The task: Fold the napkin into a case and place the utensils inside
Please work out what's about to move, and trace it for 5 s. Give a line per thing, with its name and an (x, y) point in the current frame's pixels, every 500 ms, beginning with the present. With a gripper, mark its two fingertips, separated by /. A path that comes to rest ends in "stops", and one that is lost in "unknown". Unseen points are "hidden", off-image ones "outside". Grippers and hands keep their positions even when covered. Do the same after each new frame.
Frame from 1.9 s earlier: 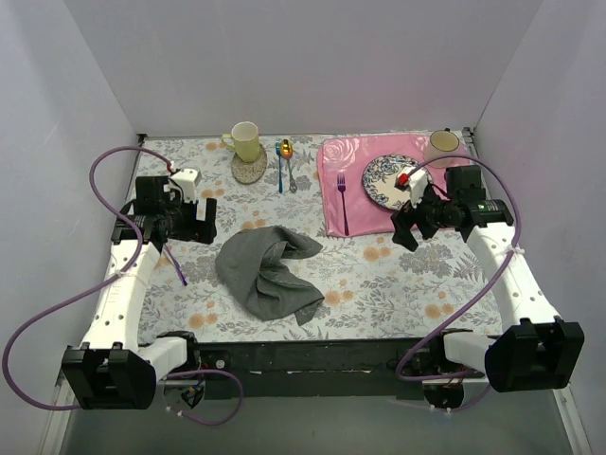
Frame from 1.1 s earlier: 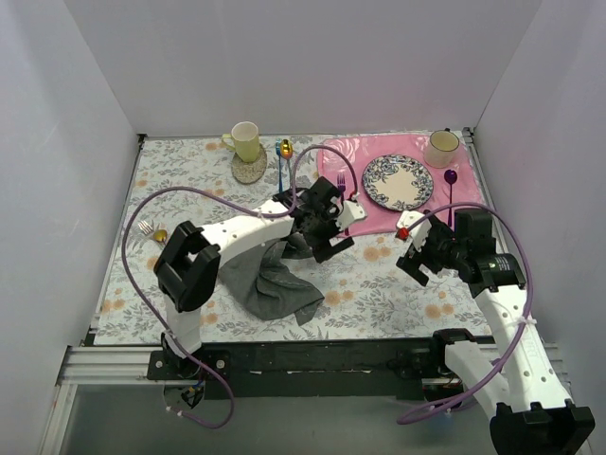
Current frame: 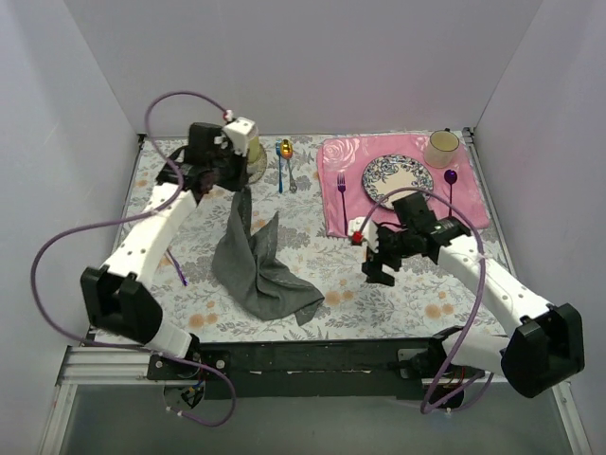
gray cloth napkin: (259, 266) (260, 271) (259, 269) (258, 267) (267, 262) (273, 260) (275, 260) (276, 260) (276, 260) (281, 258) (283, 269)
robot's left gripper: (248, 180)/(251, 181) (218, 211)/(221, 212) (206, 190)/(209, 190) (200, 181)/(203, 181) (170, 154)/(173, 155) (201, 266)/(203, 267) (203, 250)/(205, 251) (208, 241)/(210, 241) (209, 240)/(212, 240) (210, 239)/(213, 239) (204, 241)/(208, 241)
robot's right gripper: (366, 281)/(367, 252) (321, 303)/(319, 280) (316, 297)/(316, 280) (318, 281)/(318, 281) (327, 212)/(327, 212) (351, 288)/(351, 264) (270, 216)/(276, 196) (262, 215)/(269, 200) (267, 218)/(270, 212) (280, 210)/(280, 210) (309, 241)/(309, 241)

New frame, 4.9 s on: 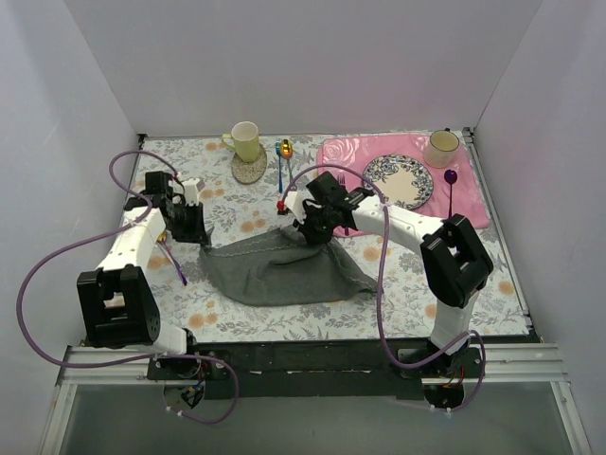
robot's left gripper: (204, 241)/(208, 241) (199, 212)/(217, 220) (264, 224)/(269, 241) (280, 222)/(286, 234) (286, 228)/(289, 234) (287, 231)/(288, 233) (290, 244)/(290, 246) (289, 263)/(289, 266) (290, 264)/(289, 266) (268, 243)/(272, 266) (169, 215)/(191, 227)
robot's right gripper: (309, 242)/(309, 242) (298, 240)/(298, 240) (289, 233)/(289, 233) (289, 236)/(289, 236) (288, 235)/(288, 235) (290, 243)/(298, 218) (307, 251)/(306, 224) (300, 276)/(293, 255) (293, 273)/(289, 263) (297, 263)/(297, 263) (322, 215)/(322, 215)

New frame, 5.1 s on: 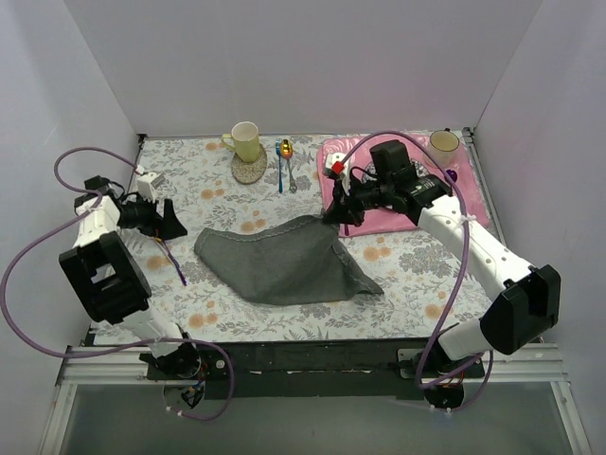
gray cloth napkin: (283, 263) (283, 265) (283, 265) (283, 264) (285, 233) (263, 214) (251, 214) (264, 226) (271, 238) (274, 254) (275, 261)
robot's left gripper: (170, 225)/(188, 231) (194, 234)/(214, 237) (200, 236)/(212, 236) (209, 230)/(211, 230) (191, 176)/(193, 176) (156, 145)/(160, 145) (124, 145)/(128, 145) (167, 164)/(170, 164) (187, 175)/(189, 175) (189, 226)/(191, 227) (178, 240)/(195, 251)
robot's right gripper: (323, 218)/(323, 218) (325, 236)/(325, 236) (325, 235)/(325, 235) (327, 223)/(327, 223) (331, 183)/(331, 183) (352, 158)/(352, 158) (360, 149)/(360, 149) (340, 158)/(340, 158) (331, 160)/(331, 160) (344, 218)/(344, 218) (349, 239)/(352, 219)

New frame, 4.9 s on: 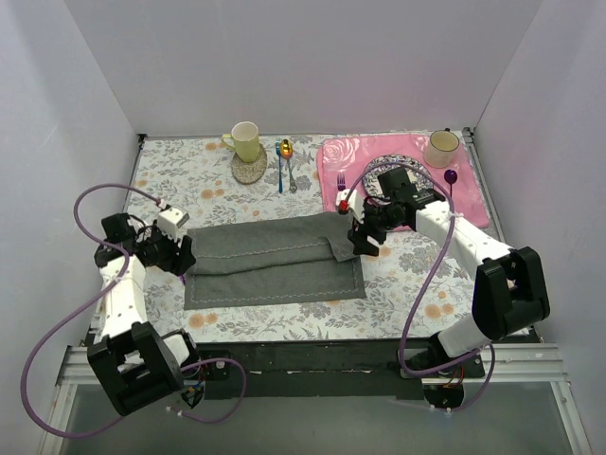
robot's left gripper: (180, 249)/(196, 259) (187, 238)/(204, 248) (181, 239)/(203, 245) (180, 236)/(202, 243) (179, 235)/(202, 241) (178, 233)/(202, 239) (193, 238)/(203, 246) (198, 239)/(207, 250) (204, 243)/(214, 256) (206, 255)/(208, 258) (200, 279)/(203, 284)
robot's right gripper: (353, 252)/(356, 229) (338, 245)/(343, 229) (329, 257)/(336, 242) (340, 259)/(344, 249) (329, 266)/(335, 249) (342, 259)/(343, 256) (346, 251)/(346, 251) (351, 270)/(351, 270) stops

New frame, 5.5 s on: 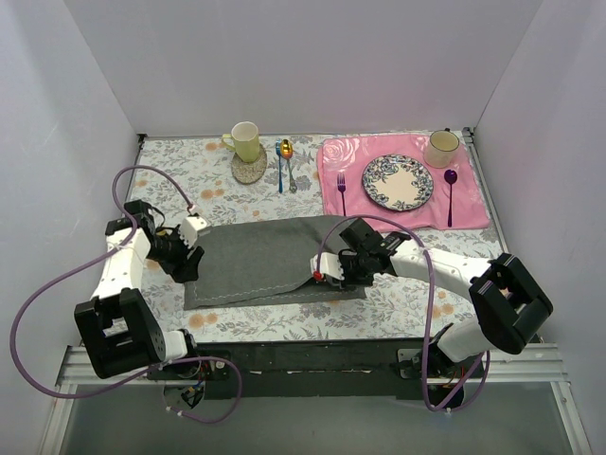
robot's left gripper: (187, 265)/(198, 278) (183, 256)/(197, 262) (192, 287)/(199, 296) (193, 294)/(199, 306) (200, 293)/(202, 299) (201, 295)/(205, 306) (203, 295)/(207, 306) (206, 299)/(208, 304) (203, 295)/(203, 297) (200, 302)/(200, 304) (200, 301)/(201, 306)
robot's right gripper: (350, 283)/(350, 283) (340, 276)/(340, 276) (345, 288)/(345, 288) (349, 294)/(349, 294) (352, 290)/(352, 290) (353, 289)/(353, 289) (353, 289)/(353, 289) (353, 289)/(353, 289) (354, 288)/(354, 288) (359, 289)/(359, 289) (359, 291)/(359, 286)

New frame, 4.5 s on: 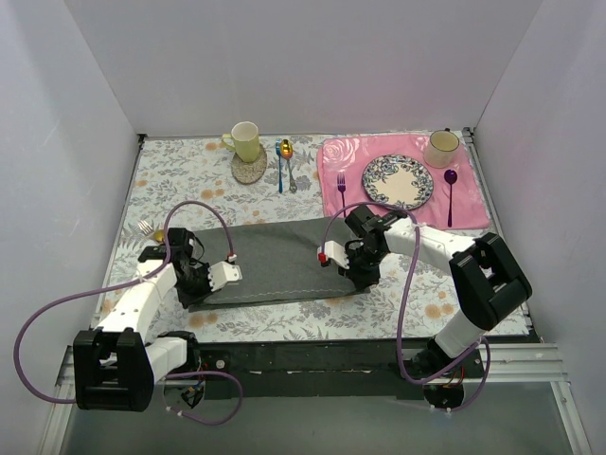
gray cloth napkin: (276, 263) (276, 263) (277, 263) (277, 264) (280, 272) (284, 285) (284, 285) (284, 285) (284, 282) (289, 277) (292, 275)
robot's left gripper: (200, 301)/(200, 304) (200, 302)/(201, 305) (204, 277)/(209, 288) (201, 275)/(209, 283) (199, 287)/(206, 296) (203, 289)/(210, 299) (200, 224)/(214, 234) (200, 236)/(212, 244) (209, 241)/(210, 242) (207, 240)/(213, 242) (195, 200)/(221, 210)
robot's right gripper: (359, 289)/(359, 289) (359, 290)/(359, 287) (352, 273)/(352, 266) (347, 269)/(348, 263) (348, 277)/(349, 272) (363, 296)/(364, 289) (364, 254)/(369, 239) (369, 257)/(372, 248) (371, 252)/(371, 252) (373, 240)/(373, 239) (355, 218)/(368, 197)

